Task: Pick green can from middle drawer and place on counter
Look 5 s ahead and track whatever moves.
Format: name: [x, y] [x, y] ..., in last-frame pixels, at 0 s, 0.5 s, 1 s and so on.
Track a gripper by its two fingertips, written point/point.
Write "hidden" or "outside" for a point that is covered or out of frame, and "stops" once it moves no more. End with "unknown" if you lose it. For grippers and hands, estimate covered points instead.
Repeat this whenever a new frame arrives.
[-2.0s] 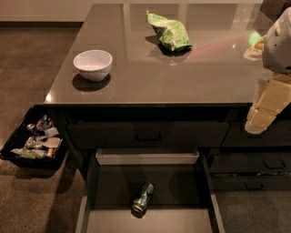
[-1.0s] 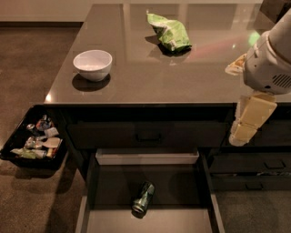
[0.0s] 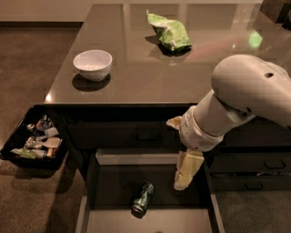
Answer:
green can: [143, 197] [143, 197] [143, 197] [143, 197] [143, 197] [143, 197] [143, 197] [142, 196] [139, 194] [137, 191] [136, 187]
robot gripper: [167, 123]/[179, 188] [163, 128]/[175, 191] [152, 143]/[165, 199] [146, 152]/[159, 205] [141, 160]/[156, 210] [138, 167]/[152, 214] [135, 169]/[148, 214] [131, 171]/[145, 214] [128, 174]/[141, 212] [126, 177]/[137, 209] [126, 182]/[135, 203]

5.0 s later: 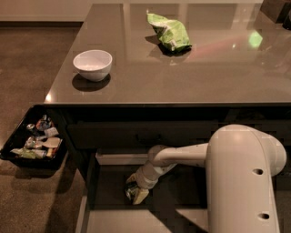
green can: [136, 187] [144, 178] [151, 171] [159, 165] [159, 159] [155, 154] [151, 148] [151, 133] [150, 99] [149, 70] [149, 58]
robot gripper: [126, 182]/[135, 203] [132, 173]/[138, 193] [139, 164]/[144, 185] [147, 156]/[151, 178] [146, 149]/[151, 173] [141, 143]/[148, 169] [136, 137]/[145, 165] [135, 122]/[145, 150] [133, 86]/[142, 116] [132, 57]/[142, 88] [132, 44]/[142, 76]

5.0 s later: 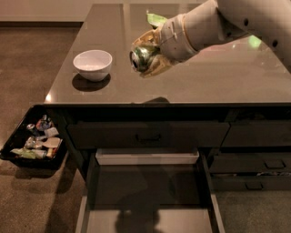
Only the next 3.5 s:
green can: [149, 58] [149, 54] [150, 55] [150, 58] [149, 65] [149, 70] stops
robot gripper: [132, 44]/[142, 76] [133, 41]/[141, 73] [133, 42]/[140, 73] [135, 44]/[140, 74] [135, 51]/[139, 80] [135, 56]/[138, 84] stops

